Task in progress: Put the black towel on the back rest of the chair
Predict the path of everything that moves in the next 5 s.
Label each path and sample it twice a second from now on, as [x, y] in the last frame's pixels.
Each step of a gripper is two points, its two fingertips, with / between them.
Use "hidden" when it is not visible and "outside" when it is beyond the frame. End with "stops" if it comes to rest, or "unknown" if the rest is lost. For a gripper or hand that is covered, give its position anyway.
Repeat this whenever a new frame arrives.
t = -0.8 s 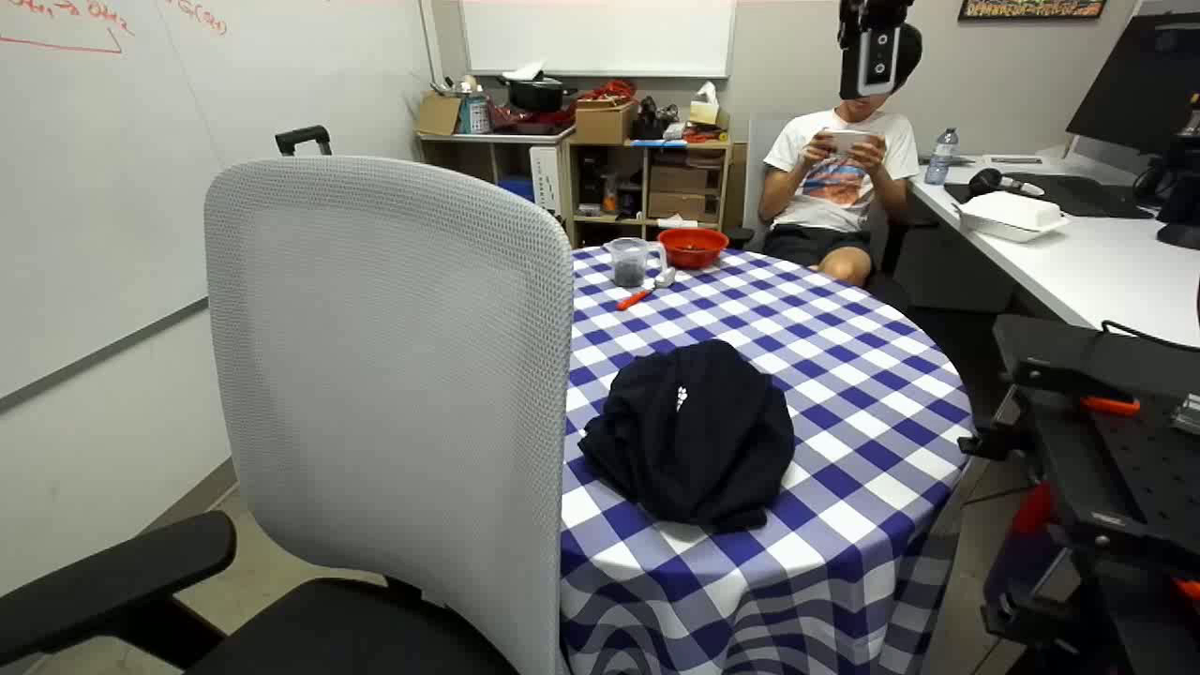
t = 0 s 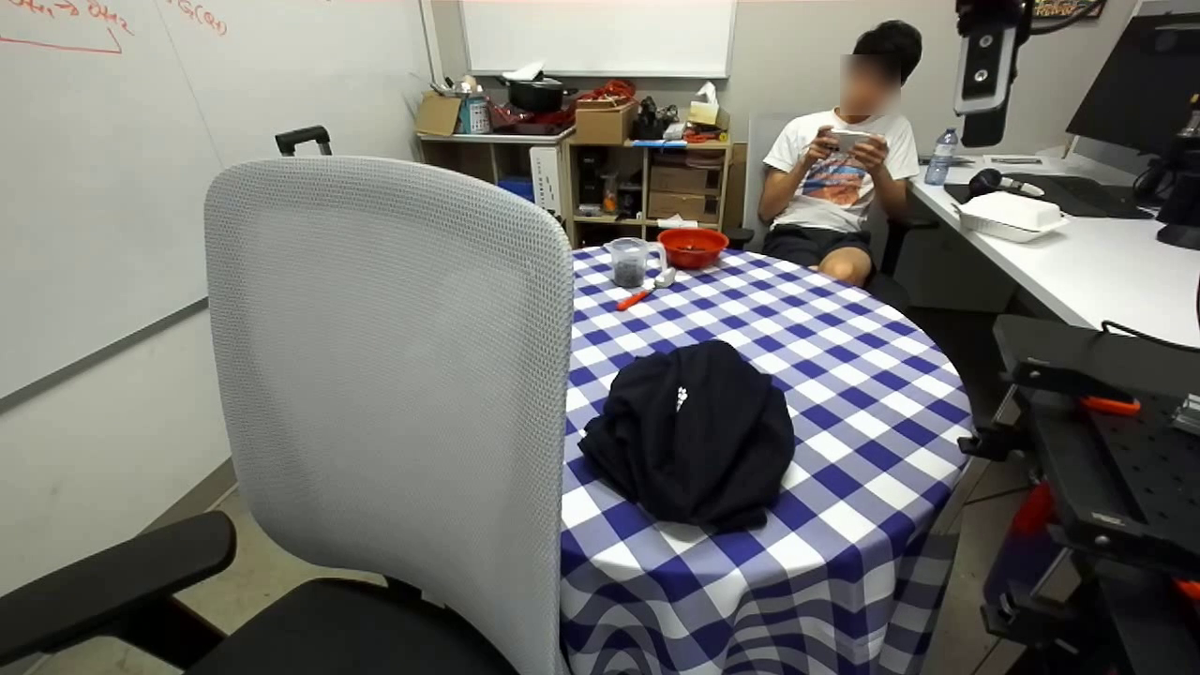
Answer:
gripper: [979, 144]/[975, 117] [984, 164]/[961, 138] [853, 243]/[760, 232] [764, 314]/[665, 305] [730, 366]/[638, 362] [698, 391]/[613, 388] [699, 407]/[622, 405] [698, 431]/[624, 430] [677, 444]/[640, 444] [672, 440]/[635, 439] [646, 429]/[631, 428]

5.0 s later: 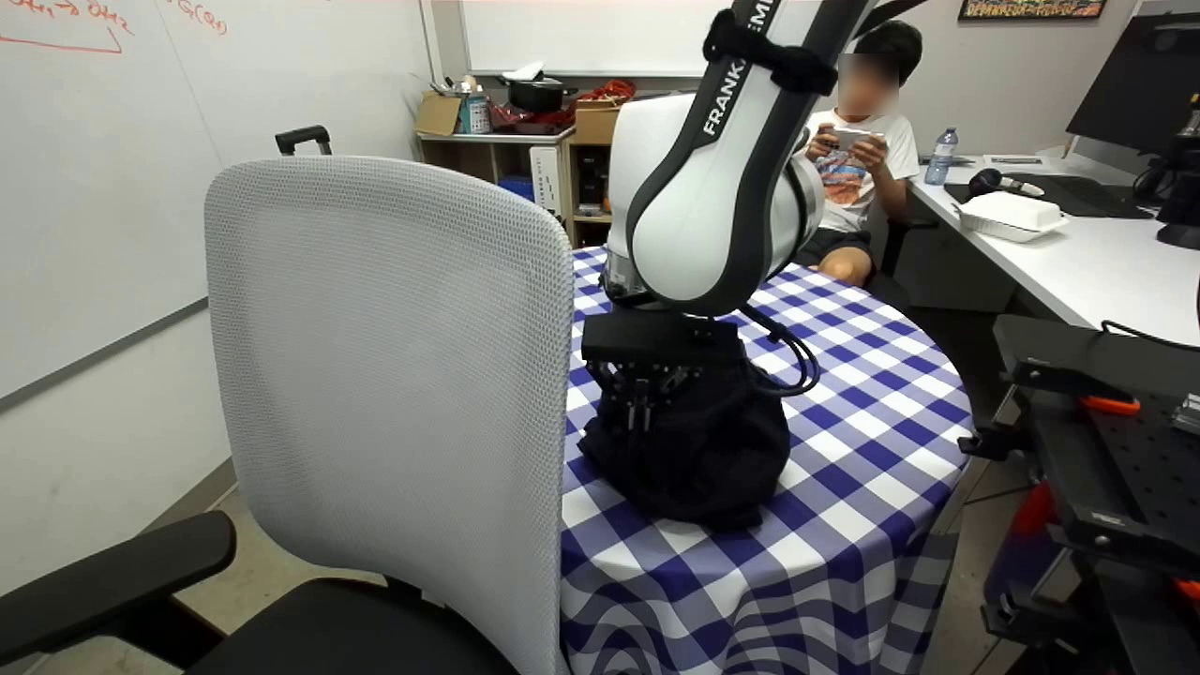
black towel: [686, 435] [679, 428] [632, 382] [581, 328] [527, 257] [462, 173] [334, 106] [224, 177] [261, 279] [335, 315] [337, 315]
gripper: [646, 429]/[631, 428] [628, 417]/[624, 417] [569, 307]/[566, 306] [502, 154]/[498, 151] [480, 26]/[476, 22] outside outside outside outside [188, 196]/outside [507, 75]/[320, 40]

